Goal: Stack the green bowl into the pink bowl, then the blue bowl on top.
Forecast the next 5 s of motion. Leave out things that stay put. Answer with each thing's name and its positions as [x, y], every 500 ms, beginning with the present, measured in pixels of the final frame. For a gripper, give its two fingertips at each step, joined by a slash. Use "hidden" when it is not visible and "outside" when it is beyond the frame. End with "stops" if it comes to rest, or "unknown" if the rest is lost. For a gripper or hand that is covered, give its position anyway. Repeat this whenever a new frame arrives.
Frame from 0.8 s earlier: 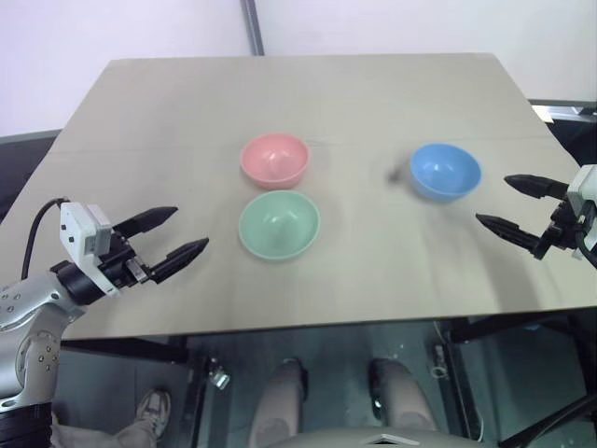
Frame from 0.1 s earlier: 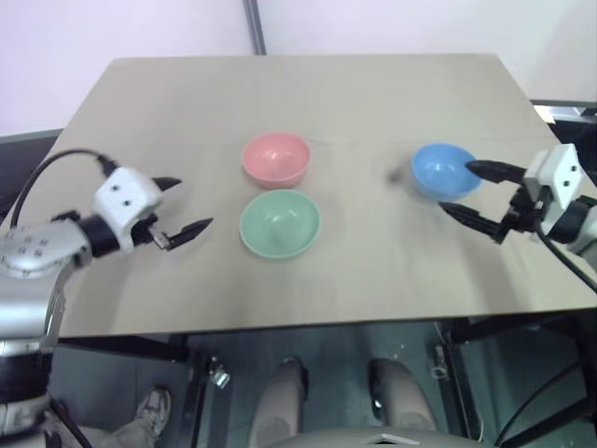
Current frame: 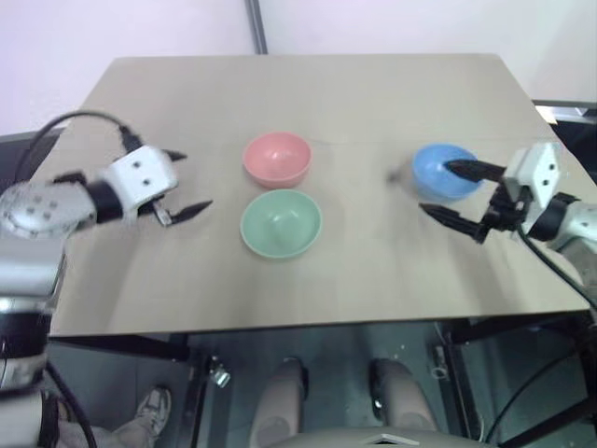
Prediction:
pink bowl: [276, 161] [280, 160] [257, 164] [185, 237] [240, 229] [264, 221] [271, 220] [271, 220] [271, 220] [269, 220] [280, 209]
green bowl: [280, 225] [283, 226] [274, 228] [284, 235] [327, 224] [343, 217] [350, 214] [350, 214] [368, 204] [324, 182] [295, 191]
left gripper: [188, 156]/[213, 201] [264, 154]/[256, 177] [244, 169]/[233, 182] [170, 243]/[162, 253] [220, 235]/[214, 245] [248, 226]/[234, 252] [249, 223]/[235, 265] [218, 204]/[230, 253] [211, 211]/[223, 261] [202, 210]/[219, 253] [193, 223]/[212, 261]
right gripper: [444, 164]/[419, 205] [421, 173]/[393, 215] [434, 171]/[403, 212] [423, 168]/[394, 207] [427, 169]/[398, 207] [433, 167]/[402, 206] [428, 168]/[397, 209] [378, 199]/[361, 244] [365, 225]/[357, 240] [319, 217]/[313, 228] [296, 187]/[293, 226]

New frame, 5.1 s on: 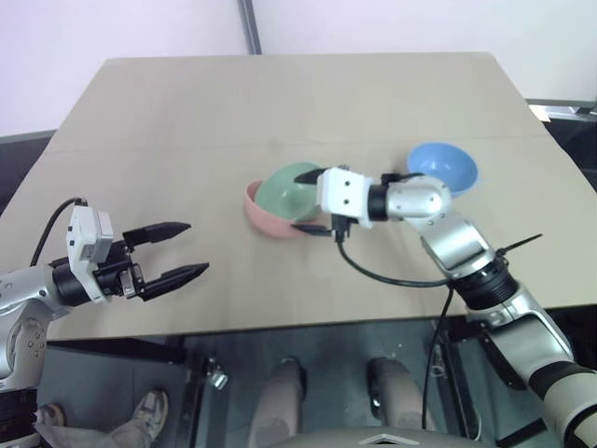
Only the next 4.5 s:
pink bowl: [283, 206] [273, 218] [267, 225] stops
green bowl: [290, 194] [276, 208] [268, 216] stops
blue bowl: [441, 171] [441, 171] [441, 171] [440, 169] [447, 167] [349, 161] [292, 186] [272, 208] stops
left gripper: [191, 226]/[210, 264] [200, 219]/[218, 258] [208, 217]/[226, 257] [216, 219]/[233, 262] [232, 217]/[243, 265] [219, 215]/[234, 259] [205, 217]/[224, 256] [200, 218]/[222, 254] [201, 221]/[225, 256] [203, 223]/[228, 257]
right gripper: [293, 180]/[290, 226] [306, 154]/[290, 195] [322, 159]/[298, 188] [403, 152]/[376, 180] [431, 177]/[417, 189] [349, 186]/[329, 200] [295, 187]/[284, 222] [288, 171]/[279, 223] [327, 182]/[315, 230] [366, 193]/[352, 237]

